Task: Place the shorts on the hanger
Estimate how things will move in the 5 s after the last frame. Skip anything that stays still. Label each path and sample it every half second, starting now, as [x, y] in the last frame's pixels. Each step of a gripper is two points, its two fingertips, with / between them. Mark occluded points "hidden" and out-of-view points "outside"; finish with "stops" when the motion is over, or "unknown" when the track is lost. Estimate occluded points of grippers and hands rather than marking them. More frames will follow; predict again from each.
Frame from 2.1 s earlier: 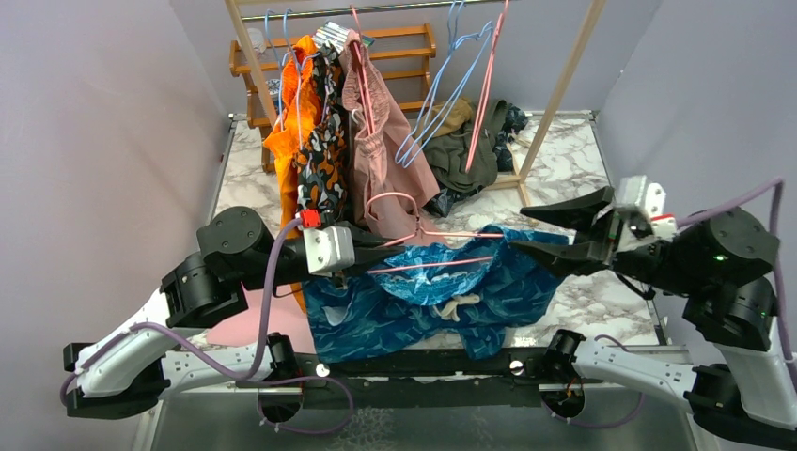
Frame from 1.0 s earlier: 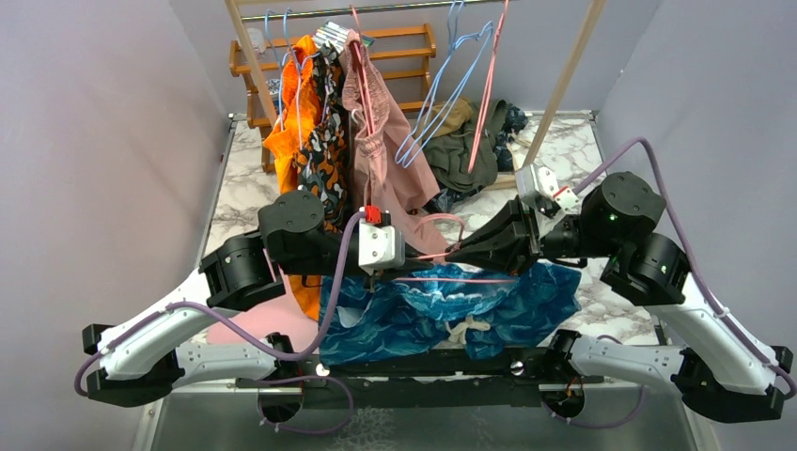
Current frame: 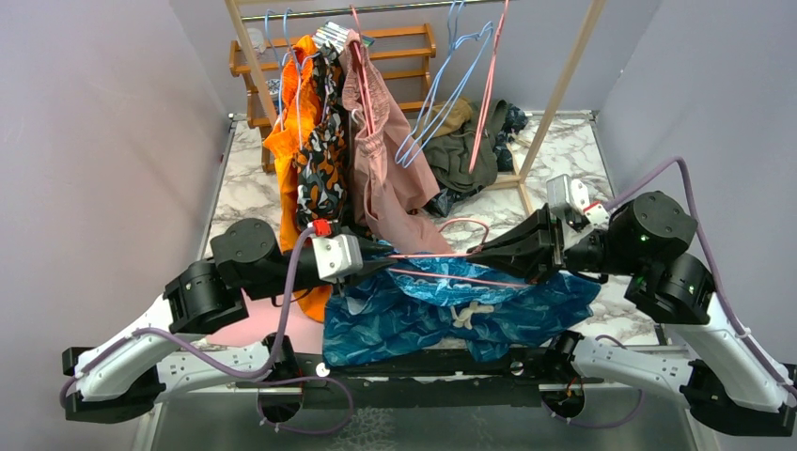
blue patterned shorts: [448, 311] [447, 313] [446, 315] [446, 315] [438, 311] [428, 307] [429, 305] [438, 310] [446, 295] [451, 262] [458, 239]
pink wire hanger: [463, 263] [461, 262] [458, 261] [454, 260] [440, 257] [428, 250] [430, 249] [442, 258] [472, 246] [513, 214] [543, 193]
robot's left gripper: [394, 249]/[396, 258] [393, 221]/[403, 263] [444, 230]/[447, 266] [451, 252]/[451, 253] [438, 253]/[438, 253] [420, 245]/[420, 245] [413, 242]/[414, 242] [438, 256]/[438, 256] [442, 254]/[442, 255] [420, 232]/[424, 274] [321, 191]/[335, 249]
robot's right gripper: [468, 253]/[468, 253] [467, 253]/[467, 252] [455, 251]/[455, 251] [452, 251]/[452, 250] [465, 252]/[467, 235] [484, 241]/[487, 233] [498, 245]/[507, 220] [467, 247]/[469, 216] [447, 250]/[447, 245] [450, 242]/[450, 242] [571, 183]/[571, 183]

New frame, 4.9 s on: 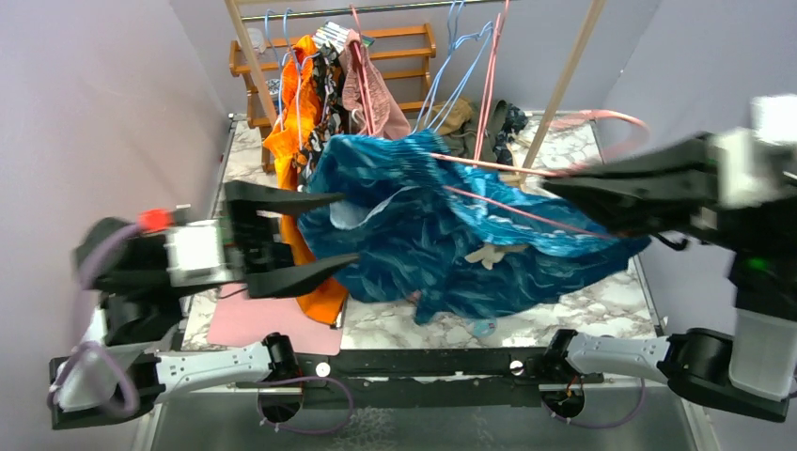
blue patterned shorts: [455, 234] [473, 273] [471, 304] [463, 318] [462, 321] [461, 324] [461, 328] [473, 328] [487, 306] [515, 268] [551, 226]
pink wire hanger: [548, 187] [515, 233] [501, 256] [475, 260] [472, 263] [469, 267] [470, 275] [505, 277] [530, 242] [562, 199] [605, 161]
robot's left gripper: [344, 196]/[357, 251] [261, 177]/[282, 246] [383, 189]/[394, 249] [447, 224]/[451, 269] [461, 245]/[462, 249] [462, 259]/[462, 259] [464, 269]/[464, 269] [444, 231]/[448, 284] [407, 217]/[425, 266] [389, 218]/[412, 261] [377, 218]/[403, 258]
robot's right gripper: [543, 176]/[543, 176] [485, 213]/[485, 213] [482, 246]/[482, 245] [474, 251]/[474, 250] [467, 255]/[467, 255] [470, 274]/[471, 251] [465, 266]/[465, 264] [498, 266]/[498, 266] [532, 219]/[532, 219] [546, 179]/[546, 179] [622, 127]/[622, 127]

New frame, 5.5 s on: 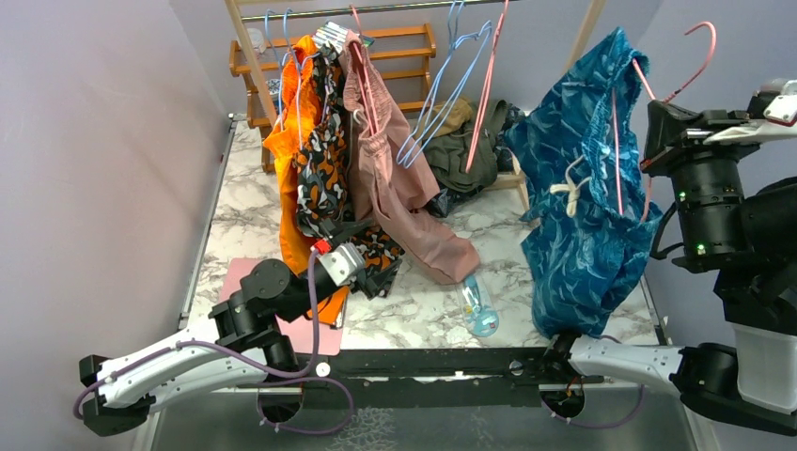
blue patterned shorts: [585, 187] [560, 194] [535, 201] [522, 187] [520, 161] [515, 153] stops
pink wire hanger: [646, 125] [607, 125] [567, 125] [547, 100] [549, 69] [543, 62] stops
robot's left gripper: [374, 221]/[401, 258] [366, 227]/[394, 262] [361, 233]/[389, 266] stops
robot's right gripper: [651, 99]/[651, 99] [537, 119]/[538, 119] [538, 106]/[538, 106] [554, 80]/[554, 80] [560, 43]/[561, 43] [559, 38]/[559, 38] [549, 41]/[549, 41] [544, 44]/[558, 45] [552, 53]/[592, 61] [545, 139]/[581, 146] [541, 154]/[568, 158]

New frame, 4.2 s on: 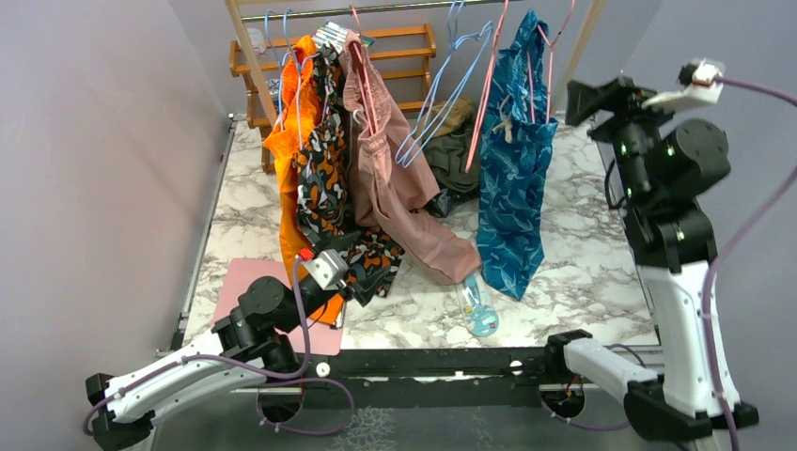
robot's left gripper: [362, 234]/[390, 265] [362, 233]/[391, 262] [360, 232]/[389, 259] [342, 229]/[378, 254] [347, 230]/[382, 256] [333, 221]/[369, 242] [339, 225]/[375, 247] [329, 225]/[367, 242] [286, 234]/[324, 237] [245, 211]/[289, 212] [276, 190]/[322, 202]
robot's right gripper: [571, 81]/[610, 91] [534, 156]/[570, 162] [550, 146]/[573, 152] [552, 139]/[587, 149] [584, 161]/[621, 183] [559, 207]/[591, 220] [523, 184]/[554, 191] [500, 214]/[528, 220] [496, 209]/[525, 214] [495, 228]/[523, 227] [512, 184]/[545, 183]

